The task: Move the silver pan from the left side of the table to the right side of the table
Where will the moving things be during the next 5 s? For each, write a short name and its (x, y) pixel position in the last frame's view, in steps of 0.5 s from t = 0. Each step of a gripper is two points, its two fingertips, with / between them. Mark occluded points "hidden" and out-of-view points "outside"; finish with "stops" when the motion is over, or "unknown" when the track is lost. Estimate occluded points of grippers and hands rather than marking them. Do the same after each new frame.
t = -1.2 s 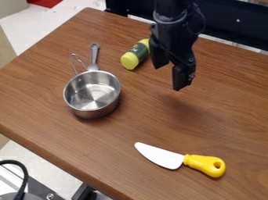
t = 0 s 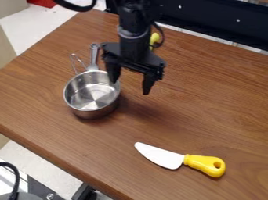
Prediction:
silver pan: (92, 93) (92, 93) (92, 93) (92, 93) (91, 93) (90, 94) (89, 95) (92, 89) (115, 71) (156, 63) (195, 74)
black robot gripper: (114, 83)/(146, 94) (109, 87)/(142, 93) (104, 91)/(138, 92) (100, 96)/(134, 95) (103, 99)/(133, 99) (108, 101)/(126, 101) (112, 101)/(120, 103) (115, 97)/(123, 100) (139, 85)/(146, 88) (178, 83)/(184, 87) (214, 97)/(220, 102)

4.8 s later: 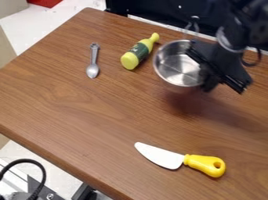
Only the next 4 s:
silver pan: (181, 65) (216, 88) (241, 104) (250, 109) stops
black robot gripper: (200, 87)/(206, 92) (234, 112)/(241, 116) (259, 129)/(264, 133) (266, 132)/(266, 140) (258, 118)/(266, 137) (245, 101)/(266, 121) (221, 83)/(252, 103) (218, 87)/(248, 107) (217, 89)/(246, 109)

